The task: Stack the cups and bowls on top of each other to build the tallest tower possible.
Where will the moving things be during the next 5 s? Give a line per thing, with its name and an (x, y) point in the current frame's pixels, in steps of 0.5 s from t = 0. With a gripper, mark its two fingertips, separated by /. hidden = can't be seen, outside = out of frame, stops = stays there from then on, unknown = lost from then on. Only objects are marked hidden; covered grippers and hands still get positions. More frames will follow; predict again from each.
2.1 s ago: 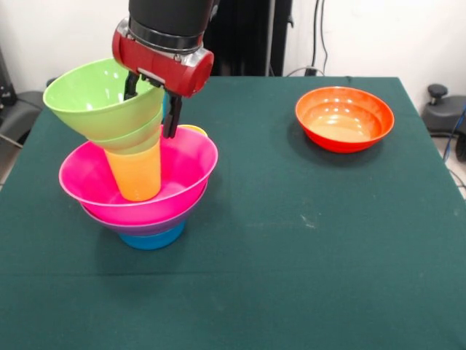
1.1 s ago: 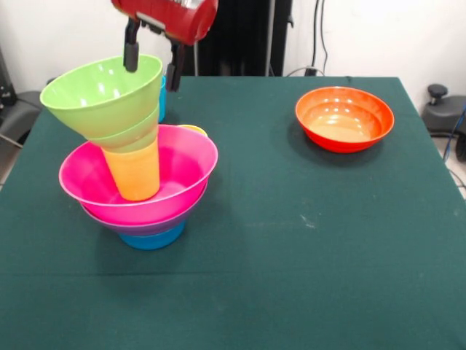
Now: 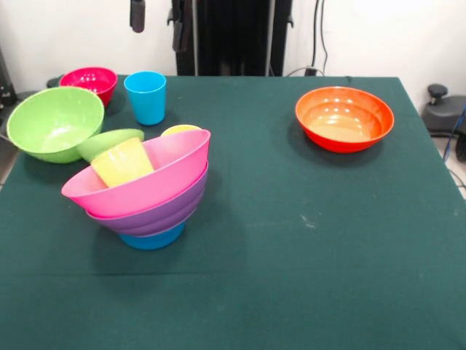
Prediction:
gripper: (173, 51)/(143, 36) (175, 47)/(144, 32) (183, 39)/(150, 23) (198, 47)/(162, 32) (224, 76)/(185, 61) (221, 117)/(181, 102) (218, 166)/(179, 150) (220, 206)/(184, 190) (221, 210)/(185, 194) (203, 189)/(165, 172) (194, 157)/(155, 139)

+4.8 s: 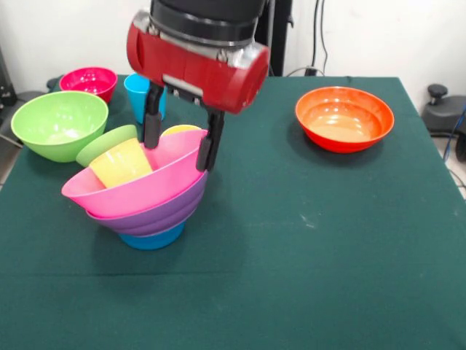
gripper: (194, 168)/(155, 150) (194, 160)/(157, 143) (195, 174)/(161, 159) (195, 178)/(161, 163) (204, 181)/(170, 166) (225, 192)/(191, 178) (251, 210)/(218, 197) (239, 211)/(206, 196) (229, 195)/(197, 180) (229, 176)/(194, 161) (228, 154)/(195, 140)

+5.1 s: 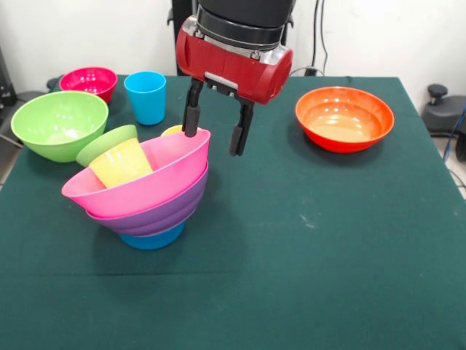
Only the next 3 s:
gripper: (228, 156)/(195, 141) (226, 151)/(194, 137) (222, 158)/(191, 143) (219, 165)/(187, 151) (216, 174)/(183, 160) (212, 187)/(181, 173) (210, 193)/(179, 179)

